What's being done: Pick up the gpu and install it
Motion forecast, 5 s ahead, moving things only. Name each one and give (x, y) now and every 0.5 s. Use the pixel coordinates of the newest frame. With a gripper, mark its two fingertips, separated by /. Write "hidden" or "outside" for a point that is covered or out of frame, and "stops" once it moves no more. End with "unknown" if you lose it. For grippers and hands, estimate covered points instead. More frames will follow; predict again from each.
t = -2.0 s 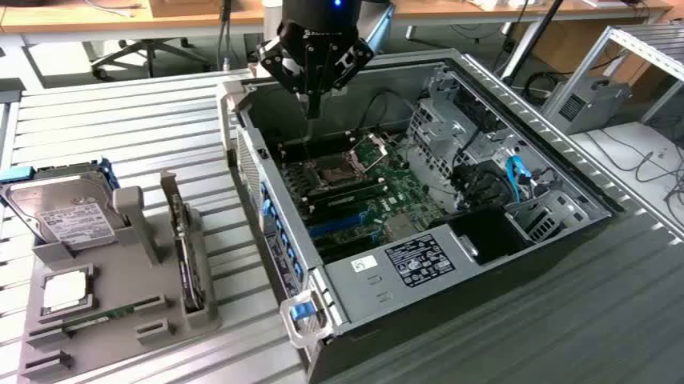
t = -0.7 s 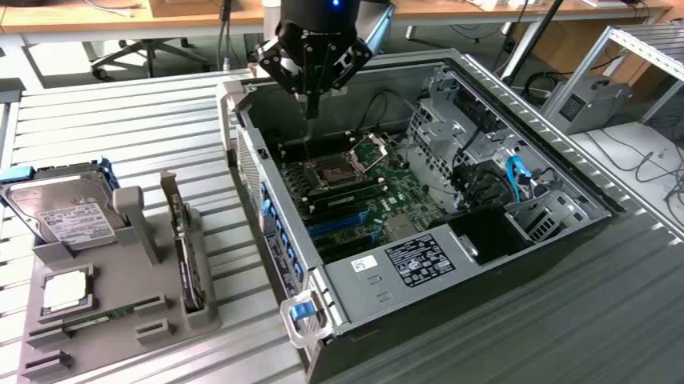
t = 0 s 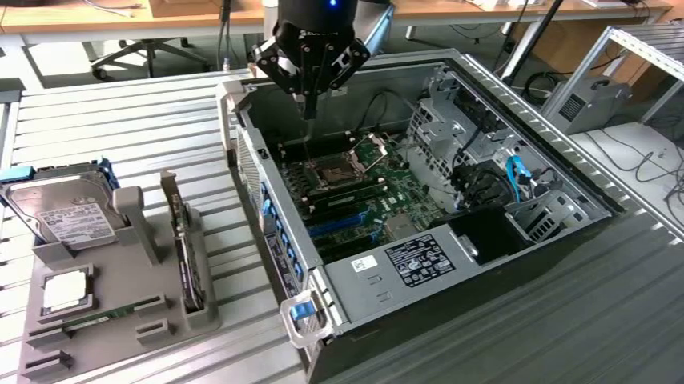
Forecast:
gripper: (308, 114)/(308, 114) (307, 114)/(306, 114) (305, 114)/(304, 114) (303, 115)/(303, 115) (302, 115)/(302, 115) (301, 115)/(300, 115) (299, 115)/(299, 115) (298, 115)/(298, 115) stops

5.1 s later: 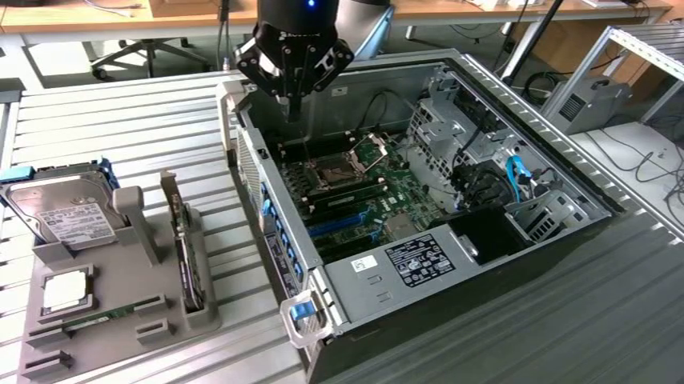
gripper: (293, 116)/(293, 116) (291, 117)/(290, 117) (288, 117)/(288, 117) (286, 117)/(286, 117) (284, 118)/(284, 118) (283, 118)/(282, 118) (281, 118)/(280, 118) (279, 119)/(278, 119) stops

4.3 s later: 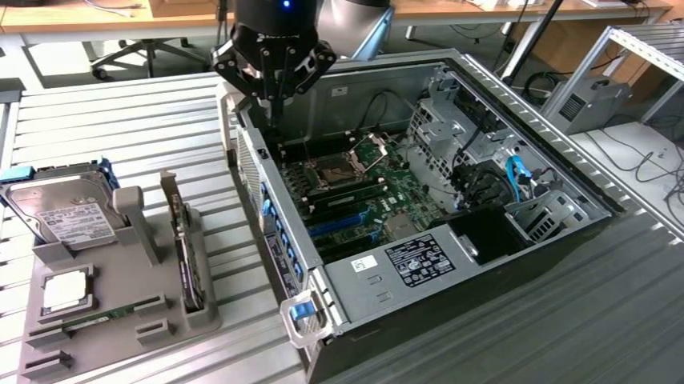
gripper: (276, 119)/(276, 119) (275, 119)/(274, 119) (274, 120)/(273, 120) (272, 120)/(271, 120) (270, 120)/(270, 120) (269, 120)/(268, 121) (267, 121)/(267, 121) stops

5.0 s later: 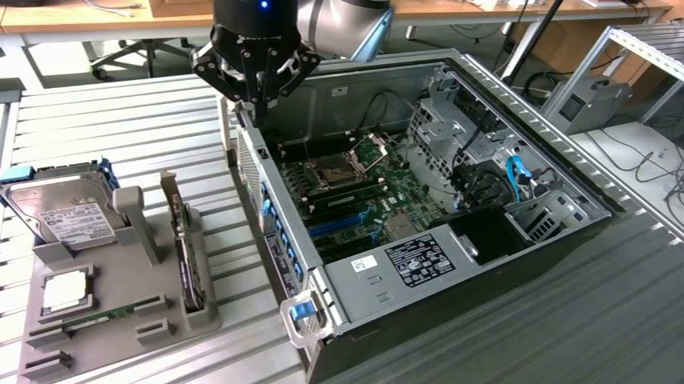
gripper: (262, 122)/(261, 122) (261, 122)/(260, 122) (260, 122)/(259, 122) (259, 122)/(258, 122) (258, 122)/(257, 122) (257, 122)/(256, 122) (253, 123)/(253, 123) stops

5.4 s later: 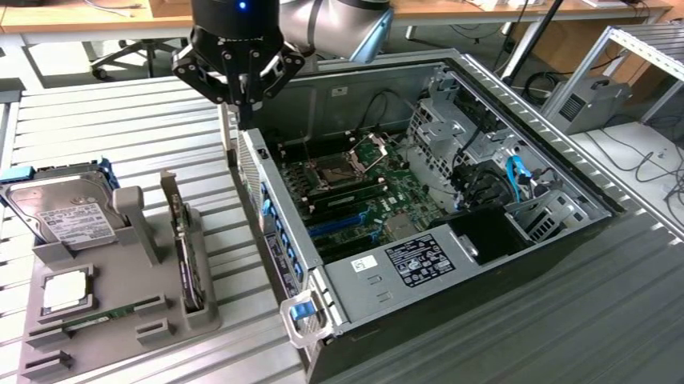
gripper: (247, 124)/(246, 124) (245, 125)/(245, 125) (244, 125)/(243, 125) (242, 125)/(241, 125) (240, 125)/(239, 125) (238, 126)/(237, 126) (235, 126)/(234, 126) (233, 127)/(232, 127) (231, 127)/(230, 127) stops

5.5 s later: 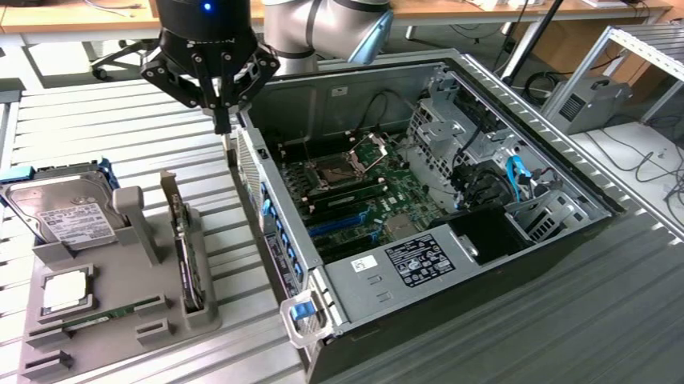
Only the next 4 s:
gripper: (224, 128)/(224, 128) (223, 128)/(222, 129) (221, 129)/(220, 129) (219, 129)/(218, 129) (217, 129)/(216, 130) (215, 130)/(214, 130) (212, 130)/(211, 130) stops

